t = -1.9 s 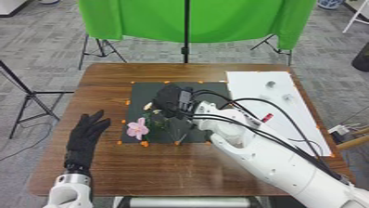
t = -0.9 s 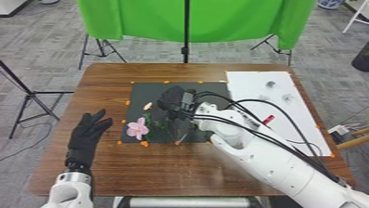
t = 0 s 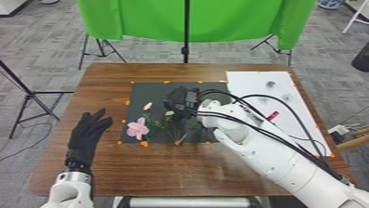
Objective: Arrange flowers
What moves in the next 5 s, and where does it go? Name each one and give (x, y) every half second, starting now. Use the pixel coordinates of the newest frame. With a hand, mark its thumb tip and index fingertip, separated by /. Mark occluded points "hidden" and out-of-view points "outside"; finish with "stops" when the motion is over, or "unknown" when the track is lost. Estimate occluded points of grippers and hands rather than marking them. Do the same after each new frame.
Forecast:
cream flower head: (170, 113) (169, 112) (167, 111) (160, 110) (160, 114) (162, 117) stops
white flower head: (264, 99) (264, 99) (264, 99) (264, 99) (264, 99) (264, 99) (264, 99) (264, 99) (250, 97) (217, 93) (199, 98)
right robot hand: (170, 110)/(164, 105) (171, 110)/(165, 105) (168, 110)/(163, 105) (162, 108)/(157, 103) (163, 112)/(158, 107) (177, 93)/(174, 85) (208, 84)/(211, 74) (250, 93)/(256, 85) (247, 100)/(249, 95) (217, 96)/(217, 90) (200, 98)/(200, 92)

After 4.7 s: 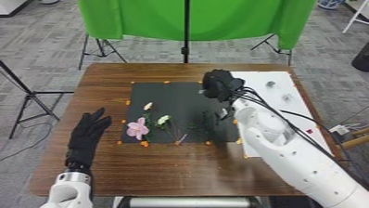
white flower head: (204, 92) (196, 103) (188, 114) (183, 120) stops
right robot hand: (205, 94)/(204, 88) (196, 101)/(197, 94) (188, 108)/(191, 100) (211, 103)/(217, 94) (278, 79)/(289, 70) (282, 95)/(288, 89) (267, 100)/(270, 95) (240, 104)/(242, 98) (213, 107)/(214, 101) (203, 108)/(201, 102) (196, 108)/(192, 103)

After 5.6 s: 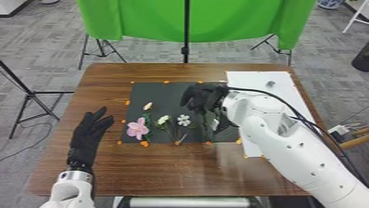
right robot hand: (189, 107)/(182, 104) (194, 107)/(188, 104) (199, 107)/(195, 103) (203, 107)/(200, 103) (208, 107)/(205, 102) (214, 101)/(213, 94) (220, 75)/(225, 63) (267, 83)/(277, 73) (266, 90)/(272, 80) (266, 92)/(268, 86) (250, 102)/(252, 96)

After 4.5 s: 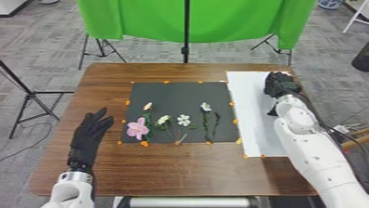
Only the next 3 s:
left robot hand: (112, 118)/(105, 108) (112, 117)/(105, 108) (112, 117)/(105, 108) (112, 117)/(105, 107) (113, 117)/(106, 107) (115, 114)/(108, 104) (116, 111)/(110, 101)
right robot hand: (266, 92)/(268, 86) (250, 102)/(252, 96) (234, 113)/(236, 106) (217, 124)/(220, 117) (254, 104)/(248, 90) (267, 102)/(264, 86) (265, 109)/(272, 96)

